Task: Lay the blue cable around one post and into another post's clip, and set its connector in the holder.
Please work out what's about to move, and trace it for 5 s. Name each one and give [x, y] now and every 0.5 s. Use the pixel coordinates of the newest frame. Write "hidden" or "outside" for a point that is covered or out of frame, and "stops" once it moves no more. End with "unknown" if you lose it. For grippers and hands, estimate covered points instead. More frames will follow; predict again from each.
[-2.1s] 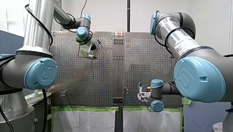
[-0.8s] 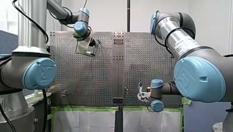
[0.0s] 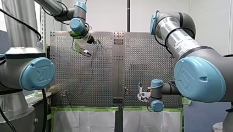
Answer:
blue cable with connector: [92, 65] [92, 65] [93, 64] [94, 65] [95, 66] [97, 68] [98, 69] [98, 69] [99, 70] stops
robot's left gripper: [92, 42] [100, 56] [103, 73] [100, 88] [102, 96] [113, 96] [113, 92] [114, 89] [116, 95] [118, 92] [120, 93]
robot's right gripper: [149, 91] [151, 91] [150, 89] [149, 91] [146, 91] [143, 83] [144, 85] [142, 82] [140, 71] [139, 71] [135, 71]

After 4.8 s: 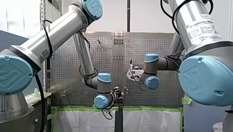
blue cable with connector: [100, 71] [100, 72] [101, 72] [101, 73] [101, 73] [102, 73] [103, 74] [104, 74] [105, 74] stops
robot's left gripper: [119, 92] [119, 97] [116, 96] [115, 93] [113, 93] [112, 93] [110, 92] [109, 92] [108, 92] [110, 91] [112, 90]
robot's right gripper: [137, 71] [133, 71] [131, 72] [130, 72] [131, 72] [138, 73] [147, 79] [157, 78] [159, 79] [158, 84] [161, 89]

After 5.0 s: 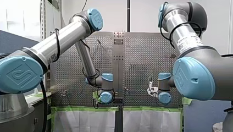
robot's left gripper: [112, 90] [115, 89] [117, 88] [117, 90] [117, 93] [117, 90] [117, 92] [117, 90] [115, 90] stops

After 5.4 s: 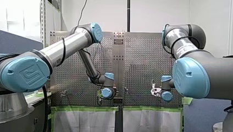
blue cable with connector: [107, 75] [108, 75] [110, 74] [111, 74] stops
robot's left gripper: [116, 92] [117, 92] [120, 91] [121, 89] [122, 88] [125, 87] [126, 87] [126, 87] [126, 87] [125, 84] [117, 80]

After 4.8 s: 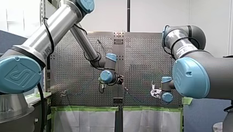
robot's left gripper: [122, 81] [109, 80] [101, 75] [97, 64] [92, 52] [93, 45] [95, 41] [96, 41] [96, 45] [96, 46] [95, 48]

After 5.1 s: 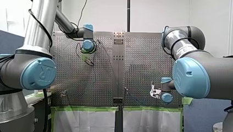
blue cable with connector: [114, 73] [114, 73] [115, 73] [114, 72] [113, 70] [111, 69] [111, 66] stops
robot's right gripper: [160, 92] [160, 92] [161, 92] [162, 86] [153, 80] [155, 68] [160, 59] [164, 47] [168, 54] [172, 55] [172, 55]

